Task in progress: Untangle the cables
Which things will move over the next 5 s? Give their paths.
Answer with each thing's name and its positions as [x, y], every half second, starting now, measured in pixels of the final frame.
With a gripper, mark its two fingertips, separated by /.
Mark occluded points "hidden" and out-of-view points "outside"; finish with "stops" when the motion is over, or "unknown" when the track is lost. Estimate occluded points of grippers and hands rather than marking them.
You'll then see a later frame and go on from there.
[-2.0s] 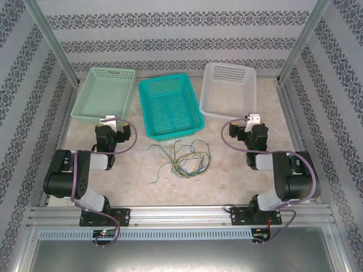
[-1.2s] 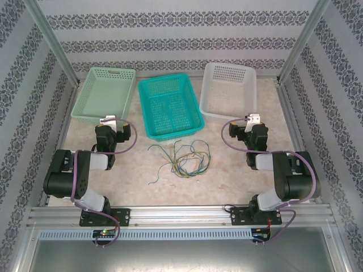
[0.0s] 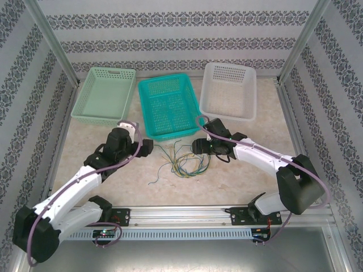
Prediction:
yellow cable: [190, 163] [190, 163] [190, 162] [190, 161] [190, 159] [187, 160] [181, 163] [179, 163] [179, 163] [189, 167] [204, 162]
yellow cable: [187, 165] [187, 165] [187, 164] [187, 163] [188, 161] [185, 163] [180, 165] [179, 165] [179, 165] [188, 168] [203, 163]
green cable: [184, 159] [184, 159] [185, 158] [186, 157] [186, 155] [184, 157] [178, 160] [176, 160] [176, 160] [185, 159] [197, 156]
blue cable: [183, 163] [183, 163] [183, 161] [184, 159] [185, 156] [183, 155] [176, 157] [175, 158] [175, 158] [183, 157] [192, 154]
robot's left gripper: [131, 138]/[150, 141] [150, 161]/[163, 168] [154, 168]/[163, 174] [163, 160]/[163, 160] [157, 145]/[157, 145] [154, 138]/[154, 138] [156, 140]/[156, 140] [161, 140]/[161, 140] [161, 140]/[161, 140] [152, 135]/[152, 135] [140, 132]/[140, 132]
robot's right gripper: [196, 148]/[210, 148] [197, 147]/[210, 149] [199, 147]/[213, 150] [201, 153]/[213, 155] [209, 157]/[211, 157] [206, 156]/[213, 157] [206, 152]/[220, 154] [199, 164]/[212, 171] [190, 169]/[200, 174] [208, 167]/[208, 167] [229, 161]/[229, 161]

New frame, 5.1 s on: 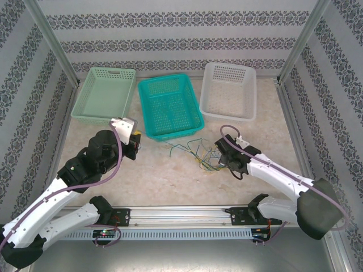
yellow cable: [207, 160] [200, 161] [190, 163] [190, 163] [190, 163] [190, 159] [189, 153] [186, 151] [184, 152] [183, 150] [182, 147]
yellow cable: [206, 162] [199, 162] [187, 165] [187, 165] [187, 165] [187, 163] [188, 160] [186, 161] [182, 165] stops
green cable: [200, 155] [194, 156] [185, 158] [185, 158] [185, 158] [188, 156] [193, 155] [190, 158] [188, 160] stops
blue cable: [193, 153] [190, 154] [184, 158] [184, 159] [184, 161] [186, 159] [190, 157] [186, 160] [186, 162] [185, 160] [184, 160]
robot's left gripper: [139, 132]/[139, 132] [137, 130]/[137, 130] [136, 147]/[138, 147] [132, 153]/[141, 155] [149, 146]/[160, 151] [154, 146]/[164, 151] [168, 138]/[177, 144] [183, 134]/[190, 139] [190, 135]/[190, 135] [179, 131]/[179, 131] [175, 130]/[175, 130]
robot's right gripper: [231, 160]/[231, 160] [216, 162]/[223, 164] [210, 154]/[220, 156] [213, 154]/[220, 155] [209, 155]/[215, 155] [211, 146]/[211, 146] [201, 137]/[201, 137] [194, 137]/[194, 137] [202, 137]/[202, 137] [199, 138]/[208, 134] [204, 146]/[220, 148]

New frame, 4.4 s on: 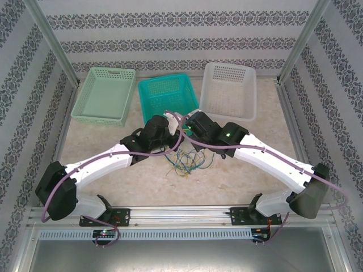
yellow cable: [183, 151] [182, 148] [182, 145] [181, 142] [181, 143] [181, 143] [180, 144] [179, 141] [178, 135] [175, 120] [165, 108]
yellow cable: [181, 164] [181, 163] [180, 162] [179, 162] [178, 164] stops
green cable: [187, 160] [187, 160] [186, 160] [185, 160] [186, 163] [187, 166] [188, 169] stops
blue cable: [185, 160] [184, 160] [183, 160] [182, 160] [181, 162] [181, 163] stops
robot's left gripper: [184, 132]/[184, 132] [174, 130]/[174, 130] [178, 132]/[178, 132] [172, 129]/[172, 129] [170, 133]/[170, 133] [172, 132]/[172, 132] [164, 137]/[164, 137] [168, 135]/[168, 135] [168, 131]/[169, 131] [161, 112]/[161, 112] [148, 96]/[148, 96]
robot's right gripper: [200, 135]/[201, 134] [208, 143]/[224, 145] [191, 148]/[205, 150] [202, 143]/[203, 143] [217, 135]/[218, 134] [215, 133]/[215, 133] [204, 142]/[222, 140] [177, 160]/[192, 154] [166, 166]/[175, 162] [170, 173]/[176, 170] [171, 174]/[182, 169]

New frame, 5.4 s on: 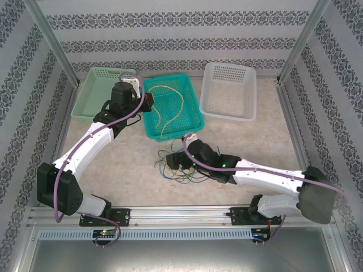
yellow cable: [166, 106] [167, 110] [167, 109] [168, 105] [170, 114] [168, 111] [170, 105] [167, 99] [166, 103] [170, 107] [172, 107]
robot's left gripper: [152, 97]/[152, 97] [154, 102]/[154, 102] [153, 103]/[153, 103] [147, 106]/[147, 106] [146, 117]/[146, 117] [145, 109]/[145, 110] [131, 73]/[152, 85] [120, 89]/[144, 96] [121, 104]/[144, 110] [125, 121]/[147, 126] [138, 146]/[154, 150]
robot's right gripper: [168, 157]/[184, 152] [179, 122]/[194, 125] [178, 118]/[178, 118] [210, 110]/[210, 110] [213, 115]/[213, 115] [205, 114]/[205, 114] [185, 121]/[185, 121] [181, 102]/[181, 102] [182, 116]/[183, 116] [178, 111]/[192, 111] [184, 132]/[195, 131]

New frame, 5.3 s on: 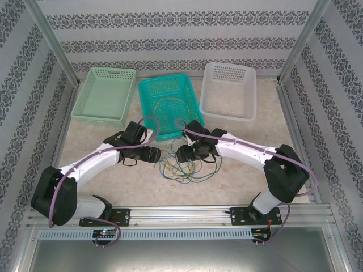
yellow cable: [178, 166] [178, 166] [178, 166] [179, 166] [181, 167] [183, 167] [186, 168] [187, 167] stops
green cable: [190, 168] [190, 168] [190, 168] [191, 168] [193, 168] [195, 168] [198, 168] stops
blue cable: [179, 164] [179, 164] [179, 164] [180, 165] [183, 166] [185, 167] [188, 167] [190, 168] stops
robot's left gripper: [145, 152]/[158, 156] [144, 151]/[157, 154] [145, 154]/[158, 157] [153, 151]/[166, 156] [155, 148]/[167, 153] [150, 147]/[163, 154] [157, 150]/[170, 156] [166, 148]/[178, 154] [176, 150]/[176, 150] [165, 145]/[174, 148] [152, 150]/[164, 153]
robot's right gripper: [181, 157]/[192, 155] [185, 158]/[196, 157] [186, 168]/[198, 167] [196, 173]/[206, 172] [217, 168]/[228, 167] [212, 162]/[223, 161] [210, 164]/[221, 163] [207, 166]/[218, 166] [206, 167]/[218, 167] [195, 157]/[206, 156] [175, 151]/[184, 149]

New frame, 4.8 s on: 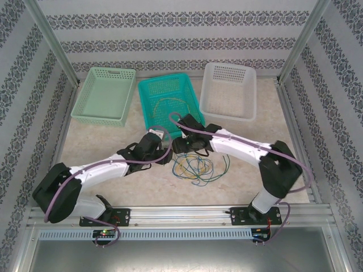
yellow cable: [189, 167] [189, 167] [189, 167] [184, 156] [184, 146] [183, 143] [180, 141] [175, 141] [171, 142] [168, 145] [164, 147]
green cable: [200, 168] [200, 168] [200, 168] [200, 162] [196, 155] [191, 155] [188, 156] [186, 155] [183, 155] [180, 155] [177, 155]
blue cable: [193, 168] [193, 168] [193, 168] [192, 164] [193, 161] [191, 161] [189, 161] [187, 160] [185, 159] [183, 158] [181, 158]
robot's left gripper: [157, 149]/[170, 152] [149, 152]/[162, 155] [148, 152]/[161, 155] [147, 151]/[161, 154] [154, 143]/[167, 148] [169, 136]/[180, 141] [175, 135]/[176, 135] [173, 134]/[173, 134] [158, 128]/[158, 128] [146, 117]/[146, 117] [137, 124]/[137, 124]
robot's right gripper: [177, 148]/[186, 146] [174, 151]/[181, 149] [178, 150]/[178, 150] [178, 137]/[178, 137] [183, 126]/[183, 126] [180, 126]/[180, 126] [185, 133]/[191, 132] [191, 159]/[203, 159] [197, 161]/[200, 162] stops

